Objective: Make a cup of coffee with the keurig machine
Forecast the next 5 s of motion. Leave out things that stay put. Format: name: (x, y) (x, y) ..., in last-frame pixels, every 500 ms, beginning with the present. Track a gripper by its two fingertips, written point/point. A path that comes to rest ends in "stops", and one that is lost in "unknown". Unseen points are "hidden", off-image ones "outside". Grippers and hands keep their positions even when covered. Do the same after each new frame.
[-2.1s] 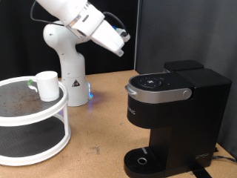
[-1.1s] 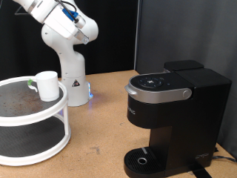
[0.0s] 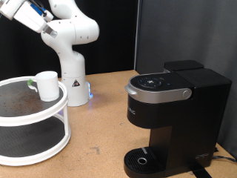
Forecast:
white robot gripper: (56, 35)/(56, 34) (43, 33)/(44, 33) (27, 34)/(29, 32) (26, 42)/(28, 40) (27, 55)/(29, 52) (28, 69)/(32, 61) (29, 80)/(34, 71) (31, 84)/(35, 76) (32, 86)/(36, 79) (33, 86)/(36, 82) (33, 85)/(35, 81)

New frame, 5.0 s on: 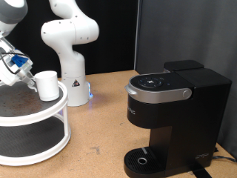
white mug with green tape on its handle: (46, 86) (49, 67) (59, 79) (78, 86) (89, 93) (95, 104) (105, 121) (113, 129) (121, 137) (130, 141) (137, 143)
white robot gripper: (33, 85)/(35, 81) (35, 67)/(36, 63) (44, 77)/(46, 74) (63, 84)/(65, 81) (75, 91)/(77, 88) (81, 102)/(83, 98) (91, 118)/(93, 114) (99, 126)/(102, 122) (108, 134)/(110, 130) (116, 139)/(119, 134) (123, 141)/(126, 136)

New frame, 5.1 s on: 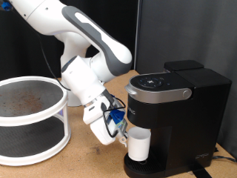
white mug with green tape on its handle: (138, 144) (141, 146) (143, 146) stops
white robot gripper: (125, 141)/(127, 137) (127, 145)/(130, 140) (126, 149)/(130, 139) (118, 150)/(122, 133) (107, 142)/(112, 124) (103, 129)/(108, 111) (104, 111)/(109, 94) (107, 97)/(111, 82) (117, 72)/(119, 60) (126, 48)/(128, 38) (136, 35)/(135, 28)

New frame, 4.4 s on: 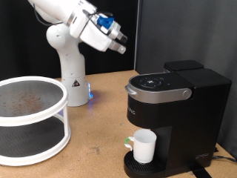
white robot gripper: (124, 51)/(126, 40) (134, 38)/(134, 30) (142, 31)/(138, 25) (145, 35)/(136, 28) (152, 35)/(139, 29) (166, 31)/(151, 28) (177, 50)/(160, 41) (167, 66)/(157, 59) (157, 76)/(153, 74) (151, 82)/(148, 79) (150, 84)/(147, 81)

